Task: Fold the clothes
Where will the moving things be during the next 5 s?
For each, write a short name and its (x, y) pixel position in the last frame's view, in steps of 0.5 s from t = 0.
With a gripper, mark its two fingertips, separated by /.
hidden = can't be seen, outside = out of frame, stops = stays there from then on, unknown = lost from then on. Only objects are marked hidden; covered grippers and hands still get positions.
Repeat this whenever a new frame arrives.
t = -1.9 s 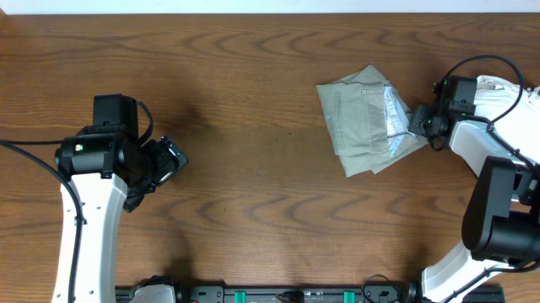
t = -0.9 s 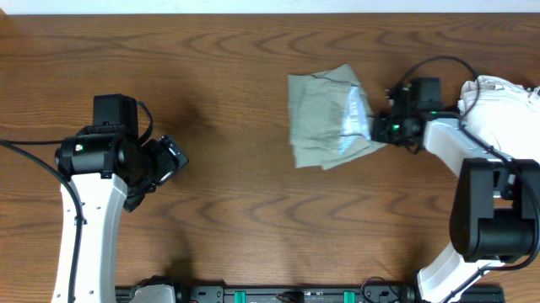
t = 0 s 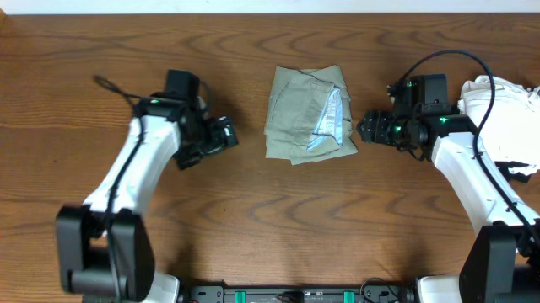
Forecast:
folded khaki shorts: (309, 115) (309, 115) (309, 115) (309, 115) (316, 115) (314, 107) (309, 97) (190, 55) (174, 51) (159, 47) (146, 45)
robot's left gripper: (203, 159)/(238, 144) (233, 142)/(266, 137) (252, 109)/(284, 107) (258, 126)/(287, 121) (275, 126)/(293, 123) (282, 118)/(286, 118) (272, 108)/(273, 107) (172, 77)/(173, 76) (149, 82)/(150, 70) (154, 79)/(162, 49) (117, 37)/(140, 8)
robot's right gripper: (357, 127)/(388, 133) (357, 144)/(393, 152) (357, 162)/(394, 172) (357, 162)/(394, 172) (357, 162)/(394, 172) (357, 163)/(394, 173) (357, 167)/(394, 176) (358, 173)/(395, 182) stops

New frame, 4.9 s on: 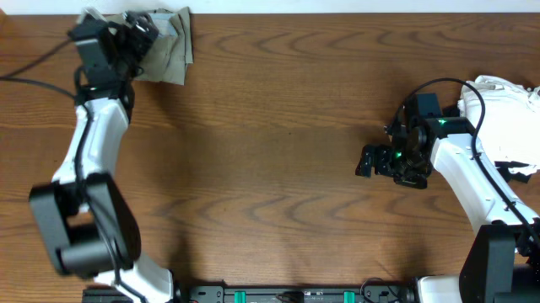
folded khaki shorts: (146, 45) (144, 45) (143, 45) (143, 45) (143, 44) (143, 44) (143, 44) (133, 43) (123, 43) stops
robot's left gripper: (124, 42)/(144, 13) (156, 54)/(164, 47) (177, 68)/(181, 64) (159, 47)/(160, 45) (145, 37)/(146, 35) (137, 8)/(138, 8) (184, 7)/(184, 7) (154, 43)/(155, 43) (132, 34)/(133, 33) (126, 13)/(127, 12) (83, 23)/(88, 18)
robot's right gripper: (357, 172)/(395, 181) (357, 170)/(394, 179) (356, 170)/(393, 179) (356, 170)/(393, 179) (356, 169)/(393, 178) (356, 169)/(393, 177) (356, 166)/(392, 174) stops

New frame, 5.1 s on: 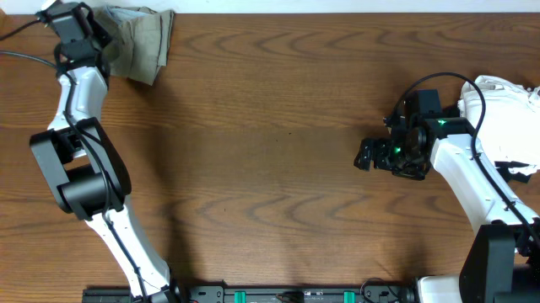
robot's left gripper: (78, 33)/(83, 29) (96, 49)/(98, 47) (101, 62)/(101, 62) (123, 56)/(124, 55) (149, 45)/(150, 45) (146, 35)/(146, 35) (143, 37)/(143, 37) (90, 6)/outside (38, 70)/(84, 39) (90, 188)/(136, 175) (140, 220)/(181, 223)
robot's right gripper: (356, 163)/(392, 171) (356, 163)/(392, 171) (356, 163)/(393, 171) (356, 162)/(392, 170) (356, 163)/(393, 171) (356, 163)/(393, 171) (356, 165)/(393, 172) (352, 166)/(388, 173) (356, 168)/(392, 173) (377, 202)/(417, 196) (404, 218)/(448, 218)

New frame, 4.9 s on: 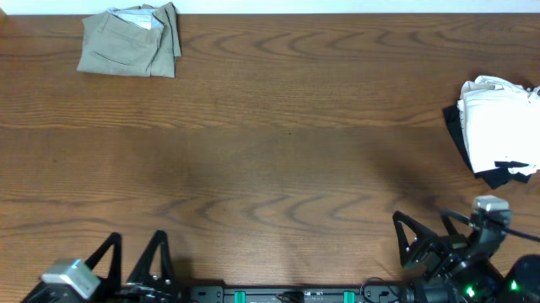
robot's left gripper: (123, 230)/(166, 228) (180, 198)/(212, 206) (188, 192)/(215, 192) stops
robot's right gripper: (398, 213)/(440, 212) (425, 231)/(471, 236) (439, 223)/(487, 233) (440, 224)/(488, 235) (439, 224)/(487, 236) (441, 222)/(489, 234) (439, 225)/(487, 237) (439, 225)/(487, 237) (442, 225)/(490, 238) (472, 213)/(522, 234) (457, 177)/(501, 192)

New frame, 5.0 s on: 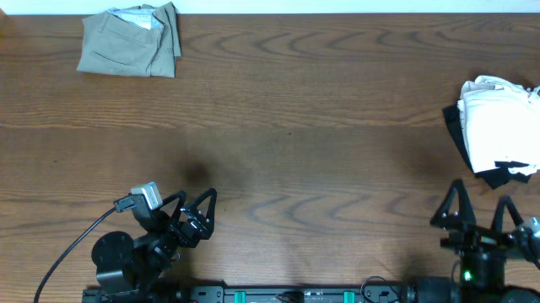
robot's left gripper: (185, 192)/(214, 190) (185, 192)/(214, 190) (185, 192)/(214, 190) (185, 192)/(214, 190) (185, 192)/(214, 190) (185, 192)/(214, 190) (180, 186)/(214, 188) (167, 162)/(210, 174) (161, 166)/(202, 170) (154, 169)/(196, 171) (154, 169)/(196, 171)
robot's right gripper: (457, 177)/(501, 192) (424, 156)/(464, 160) (413, 158)/(457, 159) (397, 169)/(444, 168) stops

